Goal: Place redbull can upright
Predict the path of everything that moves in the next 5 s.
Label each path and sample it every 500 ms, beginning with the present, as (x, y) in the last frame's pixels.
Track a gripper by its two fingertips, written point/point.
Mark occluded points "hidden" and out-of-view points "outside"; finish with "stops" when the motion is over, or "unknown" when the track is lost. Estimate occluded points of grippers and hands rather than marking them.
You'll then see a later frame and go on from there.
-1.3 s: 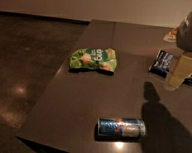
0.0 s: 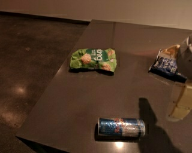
blue and silver Red Bull can: (121, 128) (121, 128) (121, 128) (121, 128) (121, 128) (121, 128) (121, 128) (121, 125) (120, 116) (121, 103) (121, 93)
robot gripper: (160, 54)/(170, 119) (147, 70)/(160, 141) (133, 84)/(146, 151) (120, 94)/(132, 152) (114, 97)/(125, 152) (110, 98)/(119, 152) (110, 107)/(113, 149) (111, 113)/(110, 138) (111, 106)/(109, 124) (111, 92)/(109, 109) (112, 80)/(110, 96)

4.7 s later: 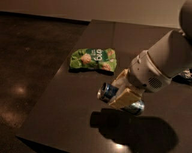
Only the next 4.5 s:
blue and silver Red Bull can: (121, 99) (121, 91) (121, 86) (120, 82) (120, 80) (121, 83) (121, 86) (122, 89) (123, 91) (125, 92)
robot gripper: (111, 87)/(110, 103) (113, 78)/(111, 94) (116, 72)/(112, 88) (117, 69)/(113, 83) (119, 68)/(114, 82) (121, 72)/(115, 85) (123, 75)/(116, 88) (125, 78)/(117, 91) (126, 80)/(118, 94) (126, 68)/(124, 114)

